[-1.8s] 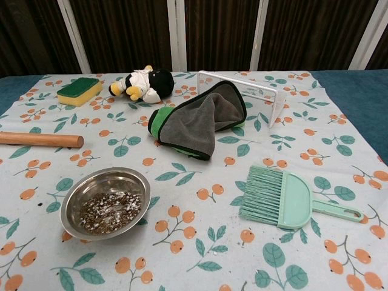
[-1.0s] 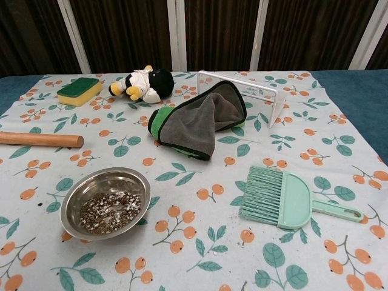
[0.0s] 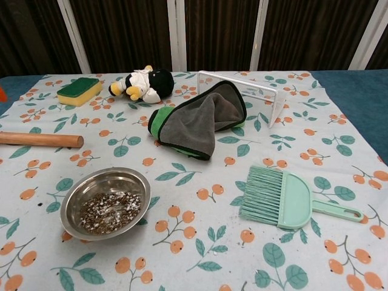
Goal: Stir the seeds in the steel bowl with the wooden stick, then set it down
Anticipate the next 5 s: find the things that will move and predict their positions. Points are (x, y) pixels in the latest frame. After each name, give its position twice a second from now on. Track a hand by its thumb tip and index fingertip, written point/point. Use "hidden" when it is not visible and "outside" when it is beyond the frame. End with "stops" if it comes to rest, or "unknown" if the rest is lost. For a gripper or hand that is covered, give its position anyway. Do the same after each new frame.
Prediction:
wooden stick: (29, 139) (29, 139) (29, 139) (29, 139) (28, 145) (29, 147) (34, 135) (28, 101) (28, 74) (50, 72) (82, 92)
robot hand with orange fingertips: (0, 122)/(5, 101) (31, 138)/(38, 118) (50, 145)/(55, 128) (62, 148)/(66, 134) (67, 149)/(69, 136) (71, 142)/(68, 128) (74, 112)/(68, 99) (55, 61)/(48, 53) (38, 19)/(30, 16) (53, 8)/(44, 7) (91, 37)/(83, 33)

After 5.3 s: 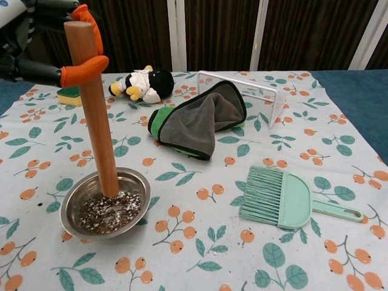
wooden stick: (95, 109) (99, 135) (96, 147) (98, 142) (102, 119) (101, 140) (96, 136) (89, 91) (57, 90) (19, 114) (1, 152)
robot hand with orange fingertips: (107, 60)/(99, 56) (115, 92)/(108, 84) (112, 107)/(105, 99) (114, 101)/(107, 94) (119, 75)/(113, 69) (117, 100)/(111, 93) (113, 97)/(105, 89) (104, 40)/(93, 35) (60, 37)/(50, 33) (2, 64)/(0, 59) outside

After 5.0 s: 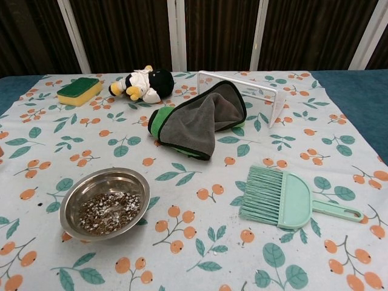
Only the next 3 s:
wooden stick: (1, 152) (4, 141) (4, 128) (13, 106) (45, 114) (89, 147) (90, 147)
robot hand with orange fingertips: outside outside outside (31, 73)/(42, 56) (47, 61)/(37, 0) (40, 55)/(27, 0) outside

